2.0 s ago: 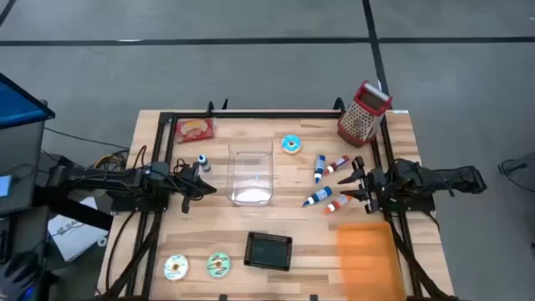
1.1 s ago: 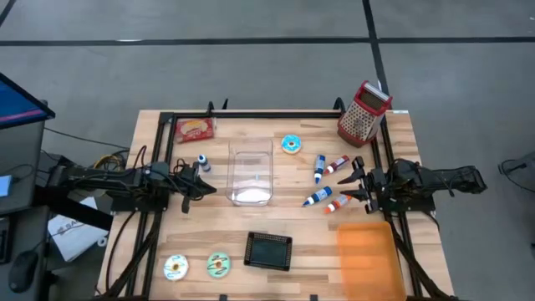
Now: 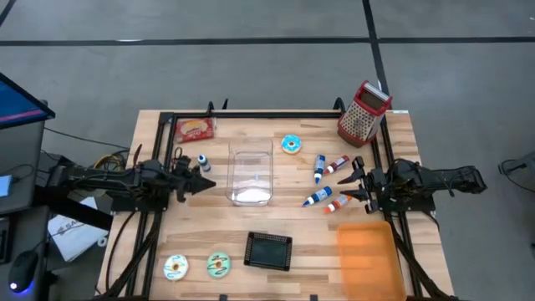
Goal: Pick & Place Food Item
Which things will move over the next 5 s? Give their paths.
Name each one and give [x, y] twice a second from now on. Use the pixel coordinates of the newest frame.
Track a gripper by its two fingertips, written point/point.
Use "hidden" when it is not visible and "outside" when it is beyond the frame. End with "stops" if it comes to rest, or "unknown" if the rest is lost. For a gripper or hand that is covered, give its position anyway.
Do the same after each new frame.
robot's left gripper: [216, 184]/[216, 184] [214, 175]/[214, 175] [195, 147]/[195, 147] [201, 142]/[199, 143] [200, 143]/[199, 144] [216, 139]/[215, 146] [199, 145]/[206, 152] [191, 153]/[205, 158] [194, 159]/[209, 163] [196, 159]/[210, 161] [201, 158]/[208, 159]
robot's right gripper: [339, 191]/[337, 184] [339, 186]/[338, 178] [358, 166]/[353, 161] [365, 151]/[360, 147] [368, 147]/[363, 144] stops

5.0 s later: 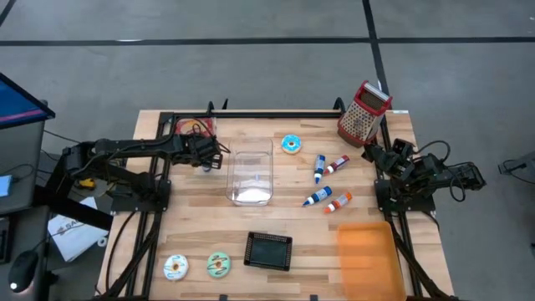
blue bottle with white cap: [204, 163] hidden [252, 156] [248, 159] hidden [242, 161] stops
robot's left gripper: [201, 158]/[208, 159] [206, 151]/[212, 152] [245, 145]/[249, 149] [242, 146]/[246, 150] [238, 149]/[244, 151] [239, 152]/[245, 154] [240, 151]/[247, 154] [244, 139]/[250, 144] [231, 115]/[236, 123] [224, 130]/[229, 139] [224, 137]/[229, 146]
robot's right gripper: [370, 147]/[365, 144] [370, 147]/[365, 144] [370, 146]/[365, 144] [370, 147]/[364, 144] [370, 147]/[364, 145] [369, 148]/[364, 145] [369, 148]/[363, 145] [369, 148]/[363, 145] [350, 157]/[348, 153] [319, 198]/[318, 189] [312, 217]/[307, 207]

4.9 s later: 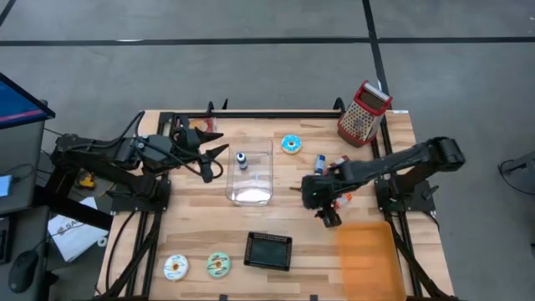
blue bottle with white cap: hidden hidden [318, 196] [322, 199] hidden hidden [274, 162] [256, 161] [253, 160] stops
robot's right gripper: [315, 217]/[311, 207] [305, 211]/[301, 202] [305, 205]/[303, 199] [308, 207]/[306, 201] [302, 203]/[302, 202] [288, 174]/[288, 173] [267, 151]/[267, 151] [250, 149]/[250, 149] stops

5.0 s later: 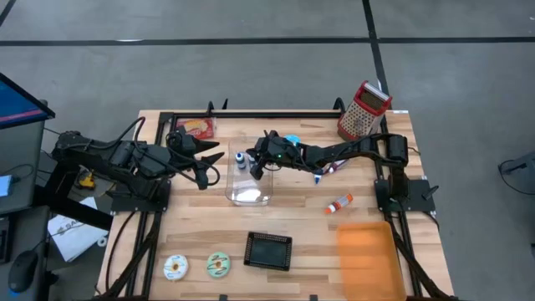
robot's left gripper: [220, 144]/[224, 153] [220, 145]/[225, 153] [220, 145]/[225, 153] [220, 146]/[225, 155] [220, 146]/[225, 155] [221, 147]/[225, 156] [227, 152]/[231, 161] [234, 159]/[238, 168] stops
robot's right gripper: [247, 150]/[247, 150] [248, 148]/[248, 148] [245, 154]/[245, 154] [243, 155]/[244, 153] [243, 148]/[245, 144] [275, 152]/[277, 148] [308, 170]/[312, 167] [318, 177]/[323, 177] stops

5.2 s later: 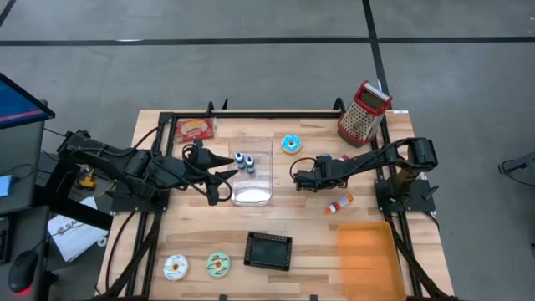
blue bottle with white cap: [324, 166] [319, 169] [303, 181] [289, 176] [271, 187] [257, 178] [259, 177] [262, 172] [262, 173] [262, 178] [260, 179]
robot's left gripper: [235, 161]/[238, 170] [235, 161]/[238, 170] [235, 161]/[238, 170] [238, 170]/[239, 181] [233, 162]/[235, 176] [222, 167]/[224, 181] [219, 173]/[221, 187] stops
robot's right gripper: [316, 178]/[321, 178] [317, 184]/[318, 184] [309, 198]/[310, 198] [301, 191]/[301, 191] [283, 199]/[284, 199] [271, 185]/[271, 184] [268, 181]/[269, 181] [271, 174]/[272, 174] [271, 171]/[272, 171] [267, 180]/[268, 180] [262, 177]/[268, 177]

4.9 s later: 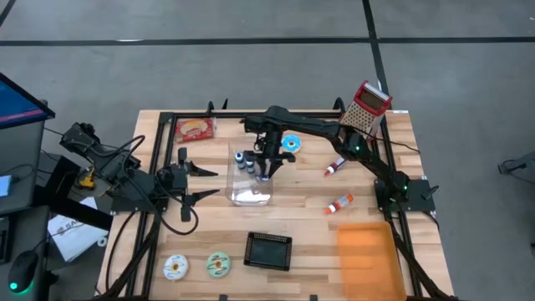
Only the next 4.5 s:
blue bottle with white cap: [262, 177] [255, 186] stops
robot's left gripper: [218, 175]/[219, 189] [218, 175]/[219, 189] [218, 175]/[219, 189] [218, 175]/[220, 189] [219, 171]/[221, 185] [225, 164]/[228, 176] [227, 164]/[230, 176] [227, 163]/[230, 175] [227, 165]/[231, 177] [230, 168]/[232, 181]
robot's right gripper: [263, 177]/[269, 177] [257, 173]/[263, 174] [266, 160]/[271, 159] [309, 183]/[311, 177] [341, 201]/[340, 195] [343, 204]/[341, 198] [336, 208]/[334, 202] [318, 204]/[317, 196] [323, 212]/[320, 202] [322, 212]/[319, 201]

